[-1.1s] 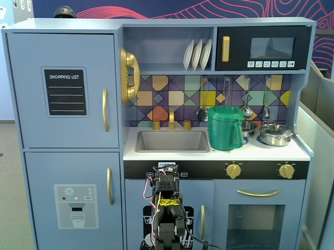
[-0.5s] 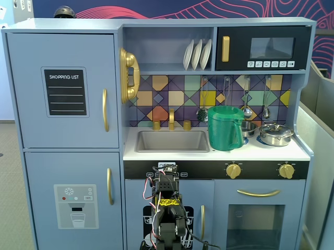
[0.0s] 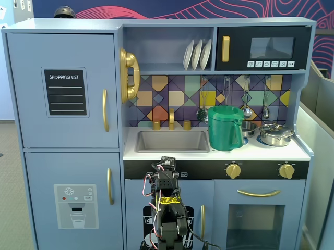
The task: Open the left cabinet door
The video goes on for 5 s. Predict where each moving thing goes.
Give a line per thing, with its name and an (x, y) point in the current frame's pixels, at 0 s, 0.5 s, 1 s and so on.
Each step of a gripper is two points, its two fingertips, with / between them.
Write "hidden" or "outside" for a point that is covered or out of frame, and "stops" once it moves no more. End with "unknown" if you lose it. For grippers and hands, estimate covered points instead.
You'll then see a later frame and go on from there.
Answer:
gripper: (170, 209)/(168, 209) (168, 192)/(166, 192) (157, 169)/(154, 169) (141, 145)/(137, 147) (119, 125)/(116, 129) (109, 116)/(104, 120) (112, 118)/(105, 122) (110, 118)/(104, 122) (95, 117)/(89, 121) (81, 129)/(76, 135) (88, 129)/(84, 134)

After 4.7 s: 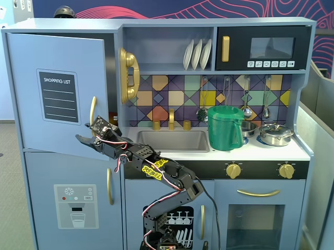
blue door with shopping list and gold handle: (62, 95) (61, 96) (60, 96) (58, 98) (55, 99) (46, 102) (43, 103) stops
gripper: (80, 130)/(76, 136) (99, 125)/(94, 131) (127, 122)/(122, 125) (120, 126)/(115, 129) (97, 124)/(93, 129) (73, 130)/(69, 136) (105, 124)/(100, 128) (165, 173)/(159, 174) (176, 216)/(170, 216) (174, 222)/(169, 222) (171, 222)/(171, 222)

